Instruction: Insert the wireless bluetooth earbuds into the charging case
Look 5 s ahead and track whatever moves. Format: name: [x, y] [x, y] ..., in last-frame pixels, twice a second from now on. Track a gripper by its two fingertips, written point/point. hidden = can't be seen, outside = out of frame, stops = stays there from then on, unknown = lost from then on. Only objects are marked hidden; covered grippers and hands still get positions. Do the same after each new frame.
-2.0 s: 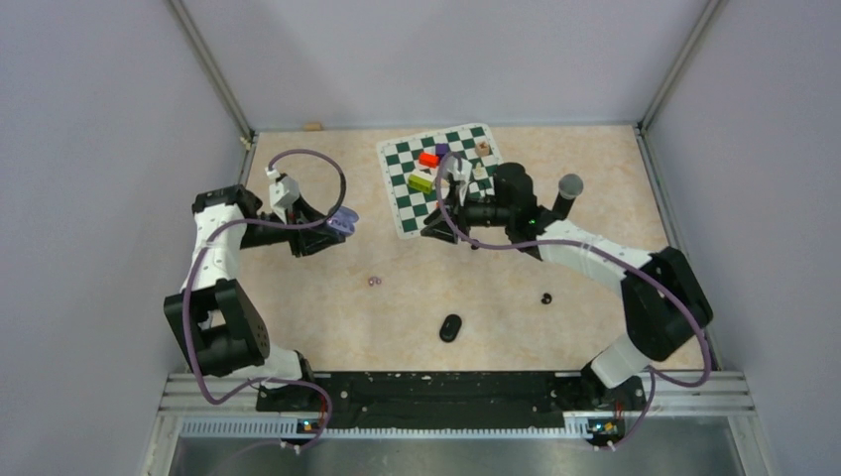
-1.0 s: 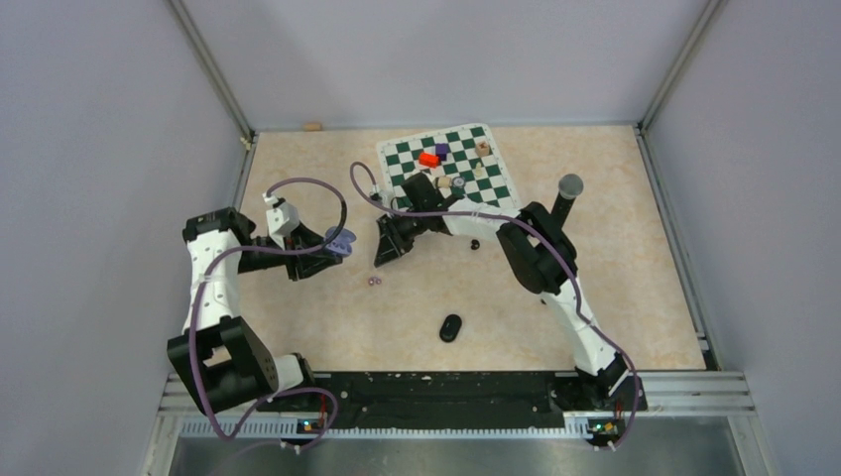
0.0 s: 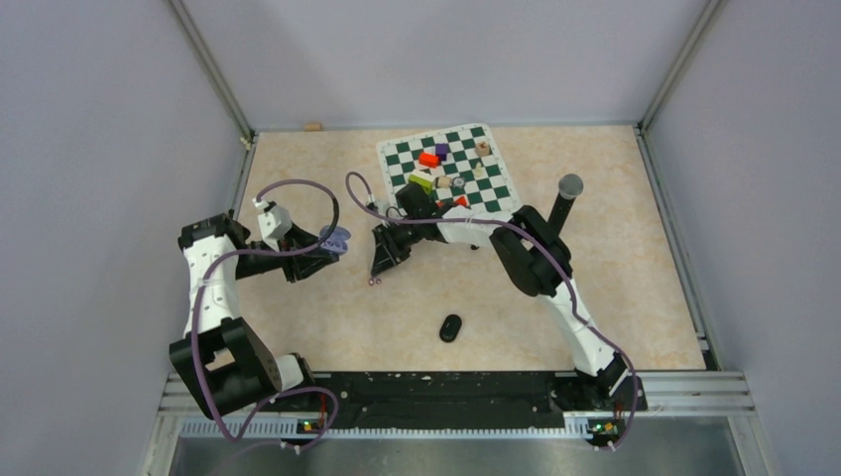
robot's right gripper: [371, 276]/[374, 274] [369, 282]/[371, 279] [375, 295]/[378, 290] [376, 295]/[378, 292] [379, 307]/[380, 304] [390, 298]/[389, 289] [411, 300]/[406, 287] [408, 307]/[401, 292] [394, 307]/[390, 298] [376, 301]/[373, 296] [374, 301]/[370, 295]

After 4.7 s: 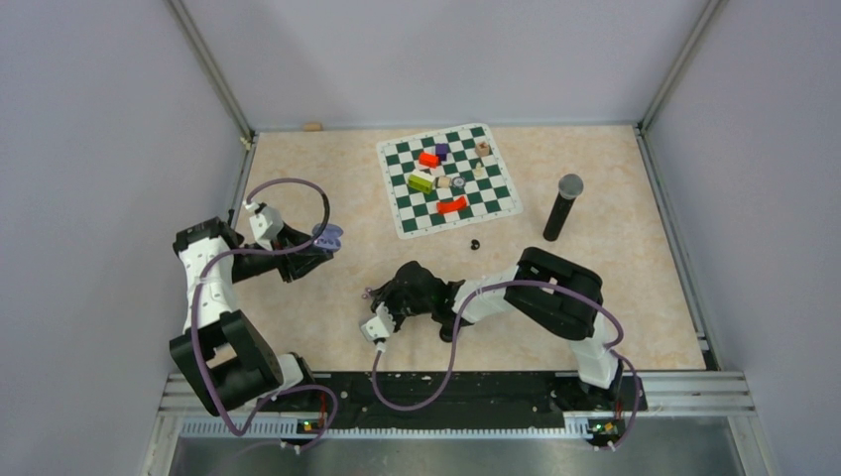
purple charging case: [327, 238] [327, 237] [327, 237] [326, 237] [326, 237] [340, 235] [361, 233] [381, 230] [397, 230] [410, 233] [420, 237]
purple earbud: [369, 293] [369, 294] [367, 292] [364, 291] [363, 288] [380, 279] [405, 267] [429, 254] [444, 246] [439, 248] [434, 249]
robot's left gripper: [328, 243]/[332, 253] [327, 243]/[331, 252] [327, 242]/[331, 252] [327, 242]/[331, 252] [326, 242]/[331, 251] [326, 241]/[331, 251] [342, 250]/[345, 261] [368, 244]/[368, 255] [400, 233]/[401, 244] [416, 240]/[417, 251] [418, 243]/[418, 254]
robot's right gripper: [374, 301]/[370, 296] [373, 301]/[369, 294] [372, 300]/[369, 295] [368, 298]/[365, 293] [364, 295]/[364, 294] [372, 294]/[372, 294] [408, 276]/[408, 275] [436, 255]/[436, 254] [448, 245]/[448, 245] [443, 246]/[443, 246] [435, 251]/[435, 250]

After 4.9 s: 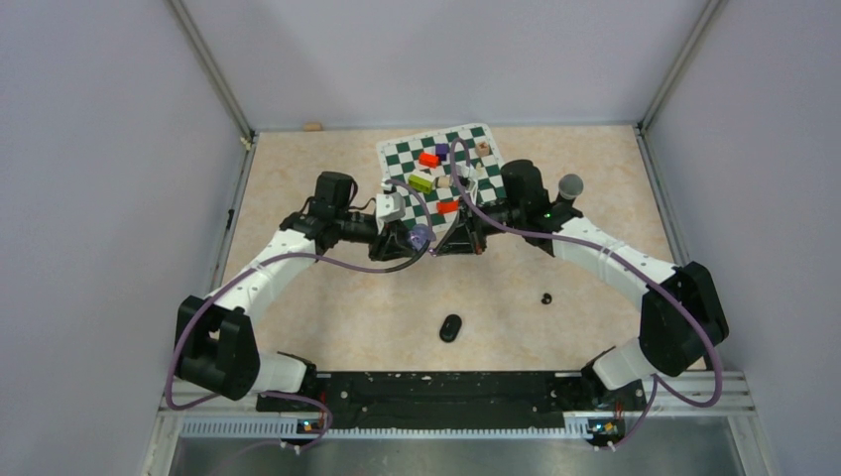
purple earbud: [434, 250] [433, 246] [430, 247] [429, 247] [429, 247] [428, 247] [428, 249] [428, 251] [426, 254] [432, 265] [451, 296]

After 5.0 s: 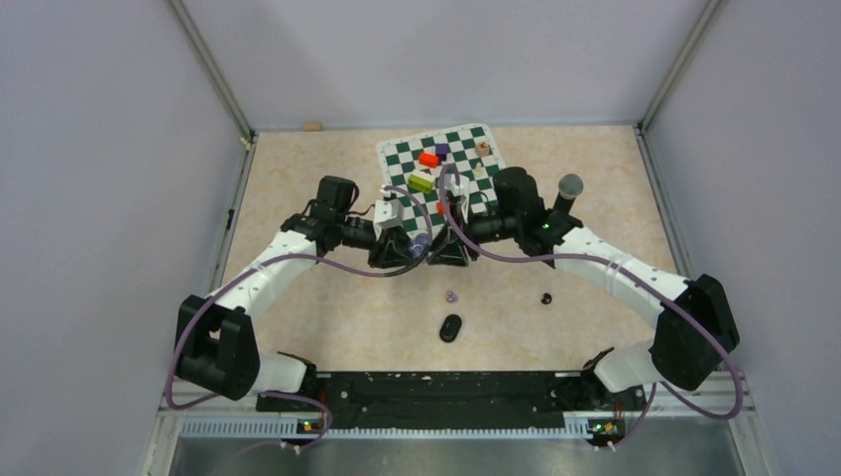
purple charging case: [419, 246] [418, 243] [411, 230] [409, 228] [405, 225] [402, 222] [402, 222] [402, 222] [395, 218] [374, 208] [372, 230]
robot's left gripper: [419, 252]/[419, 262] [416, 247]/[415, 258] [409, 236]/[410, 247] [406, 235]/[407, 246] [398, 228]/[400, 238] [399, 228]/[400, 239] [399, 228]/[400, 239] [398, 228]/[399, 239] [391, 222]/[394, 233] [369, 219]/[374, 231] [368, 233]/[372, 244]
robot's right gripper: [427, 261]/[428, 249] [456, 250]/[463, 216] [481, 273]/[483, 238] [470, 294]/[466, 269] [456, 302]/[451, 284] [453, 304]/[449, 288] [450, 288]/[449, 270] [450, 277]/[449, 257] [459, 224]/[466, 206] [448, 214]/[456, 204] [456, 244]/[461, 241]

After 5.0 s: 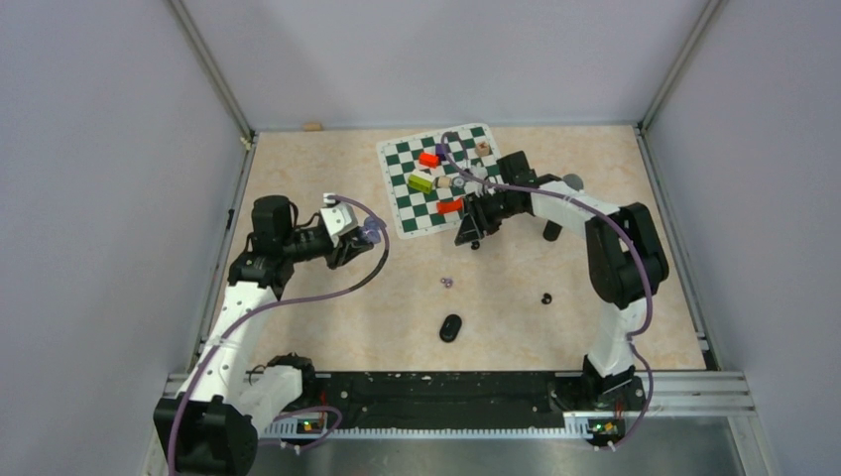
robot's right gripper: [456, 242]/[462, 239] [457, 260]/[462, 257] [452, 278]/[456, 275] [452, 278]/[457, 275] [455, 277]/[460, 273] [456, 277]/[460, 273] [455, 278]/[460, 274] [453, 278]/[457, 276] [453, 279]/[456, 277] stops

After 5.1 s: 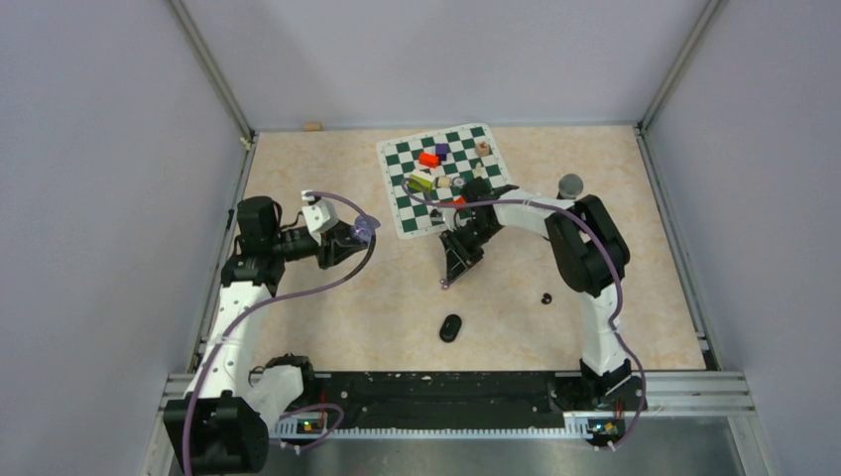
robot's right gripper: [448, 283]/[451, 281] [444, 288]/[446, 286] [443, 285]/[447, 283] [436, 294]/[444, 273] [441, 289]/[447, 265] [450, 292]/[454, 268] [456, 279]/[463, 265] [459, 282]/[463, 279] [455, 282]/[458, 280] stops

